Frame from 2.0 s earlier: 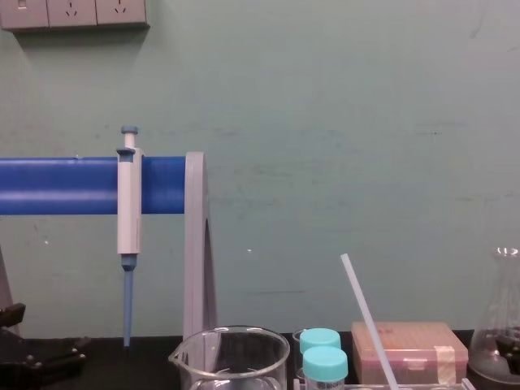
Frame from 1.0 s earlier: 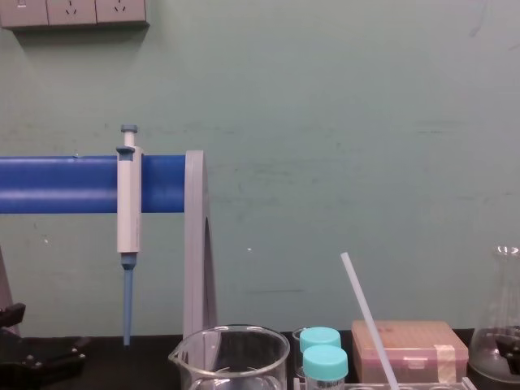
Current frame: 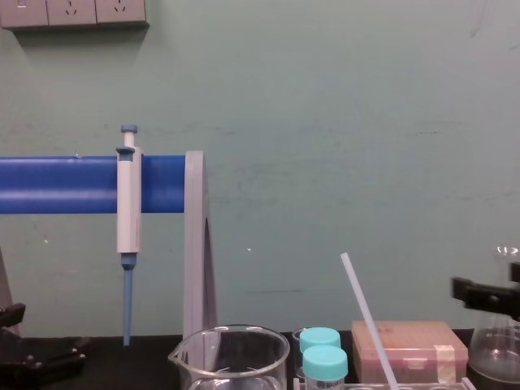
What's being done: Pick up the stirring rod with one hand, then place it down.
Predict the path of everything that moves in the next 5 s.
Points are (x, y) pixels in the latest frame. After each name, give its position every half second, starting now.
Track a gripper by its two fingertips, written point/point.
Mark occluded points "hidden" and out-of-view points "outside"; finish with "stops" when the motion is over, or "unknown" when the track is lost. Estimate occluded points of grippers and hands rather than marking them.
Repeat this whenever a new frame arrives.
white stirring rod: (381, 352) (381, 352) (381, 352) (381, 352) (381, 352) (383, 350) (390, 328) (396, 306) (402, 284) (443, 167) (453, 169)
right black gripper: (454, 288)/(512, 272) (360, 279)/(410, 266) (344, 292)/(394, 278) (327, 305)/(378, 289) (333, 303)/(371, 291) (349, 300)/(358, 296) (358, 275)/(368, 271) (368, 250)/(377, 246) (378, 225)/(387, 221) (426, 105)/(436, 102) (435, 108)/(445, 105)

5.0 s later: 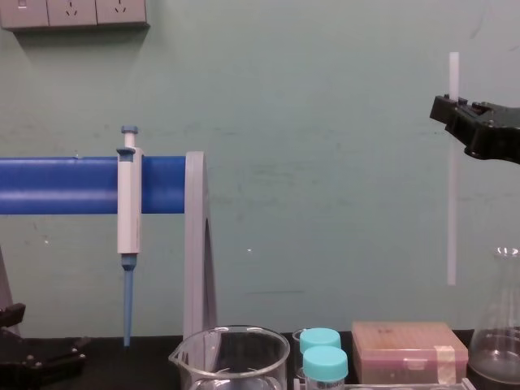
white stirring rod: (453, 169) (452, 175) (449, 181) (448, 182) (448, 184) (447, 188) (444, 194) (435, 201) (422, 207) (416, 257) (405, 276)
right black gripper: (435, 108)/(445, 105) (433, 114)/(444, 110) (430, 121)/(440, 117) (427, 122)/(438, 118) (427, 124)/(438, 120) (426, 127)/(437, 123) (422, 134)/(432, 130) (414, 139)/(425, 135) (403, 142)/(414, 138) (395, 192)/(405, 188) (383, 212)/(393, 208)

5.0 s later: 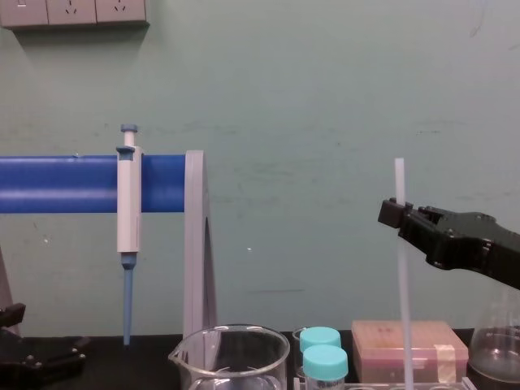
white stirring rod: (405, 276) (395, 290) (396, 313) (396, 333) (395, 341) (392, 348) (384, 352) stops
right black gripper: (383, 212)/(393, 208) (373, 228)/(383, 224) (373, 253)/(383, 249) (373, 274)/(382, 270) (371, 283)/(380, 279) (366, 292)/(380, 285) (353, 295)/(387, 278) (379, 279)/(429, 261) (461, 287)/(507, 273) (495, 314)/(518, 298) (494, 312)/(518, 296)

